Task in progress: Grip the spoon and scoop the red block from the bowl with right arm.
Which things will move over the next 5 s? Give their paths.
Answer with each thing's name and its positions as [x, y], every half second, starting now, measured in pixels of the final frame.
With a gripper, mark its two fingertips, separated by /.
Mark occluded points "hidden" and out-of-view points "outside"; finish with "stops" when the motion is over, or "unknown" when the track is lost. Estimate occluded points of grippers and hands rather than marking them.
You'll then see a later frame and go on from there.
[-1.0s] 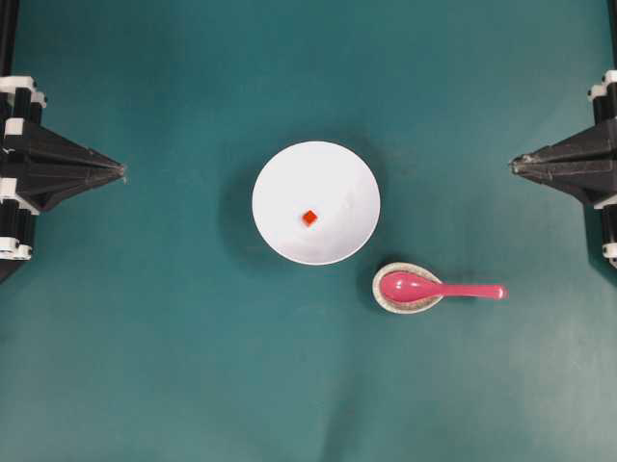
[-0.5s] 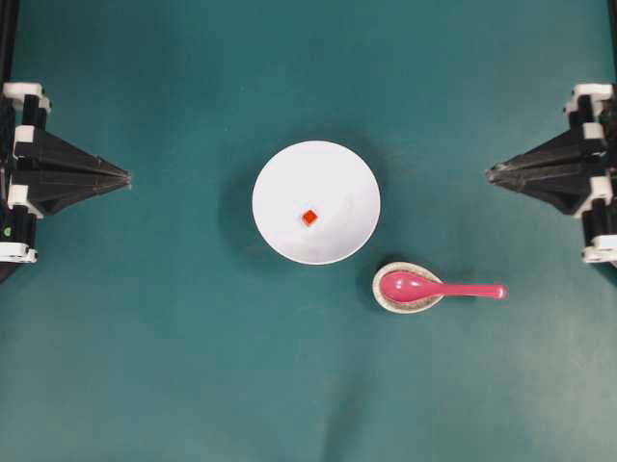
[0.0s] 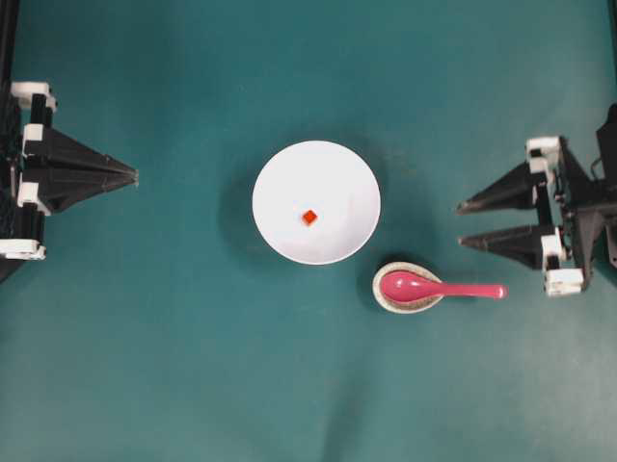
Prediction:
pink spoon: [438, 288] [438, 288] [438, 288] [437, 288] [424, 282] [395, 257] [369, 219] [362, 192] [353, 207] [331, 213] [331, 206]
small red block: [309, 218] [309, 218] [309, 218] [309, 218] [309, 218] [309, 218] [309, 218] [309, 218] [305, 217] [292, 206] [297, 194]
robot's left gripper: [142, 169]/[142, 178] [145, 169]/[145, 178] [149, 171]/[148, 179] [150, 172]/[150, 180] [150, 170]/[150, 179] [150, 140]/[150, 148] [150, 139]/[151, 148] [148, 140]/[148, 149] stops
robot's right gripper: [470, 253]/[464, 196] [476, 299]/[473, 246] [474, 310]/[474, 260] [472, 307]/[472, 260] [461, 307]/[460, 272] [434, 265]/[434, 230] [379, 205]/[387, 180] [378, 194]/[391, 166] [371, 214]/[382, 185] [344, 218]/[353, 188] [348, 214]/[357, 184]

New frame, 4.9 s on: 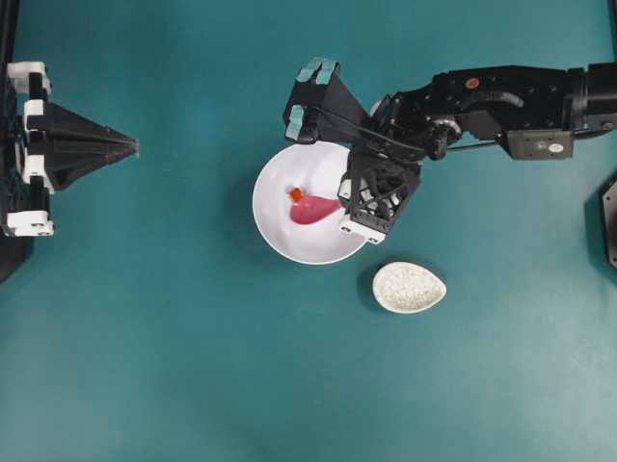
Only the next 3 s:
pink spoon: [330, 207] [339, 200] [315, 186] [322, 191] [332, 185] [343, 166] [345, 155]
small red block: [296, 194] [302, 193] [277, 187] [284, 190] [294, 182] [302, 163] [300, 152]
robot's right gripper: [344, 213]/[353, 182] [355, 204]/[365, 175] [330, 189]/[341, 159] [335, 193]/[345, 164] [363, 203]/[372, 171] [383, 175]/[388, 137] [382, 171]/[387, 131]

